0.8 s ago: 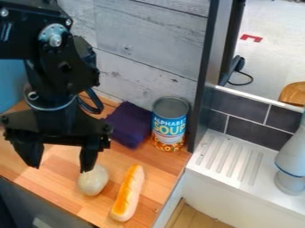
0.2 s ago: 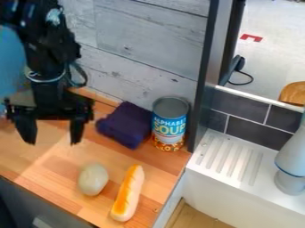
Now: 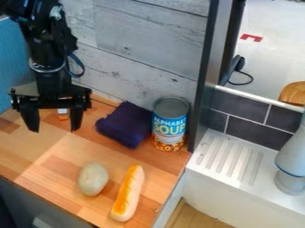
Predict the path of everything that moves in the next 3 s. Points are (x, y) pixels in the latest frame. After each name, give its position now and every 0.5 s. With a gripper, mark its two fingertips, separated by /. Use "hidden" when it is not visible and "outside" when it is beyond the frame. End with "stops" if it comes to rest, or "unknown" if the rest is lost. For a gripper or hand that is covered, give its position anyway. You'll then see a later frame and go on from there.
folded purple cloth: (127, 125) (127, 125) (127, 125) (127, 125) (127, 125) (118, 130) (95, 139)
black robot gripper: (35, 132)/(74, 131) (57, 116)/(89, 114) (80, 113)/(111, 113) (94, 116)/(124, 115) (103, 121)/(132, 119) (93, 129)/(122, 128) (66, 140)/(98, 138)

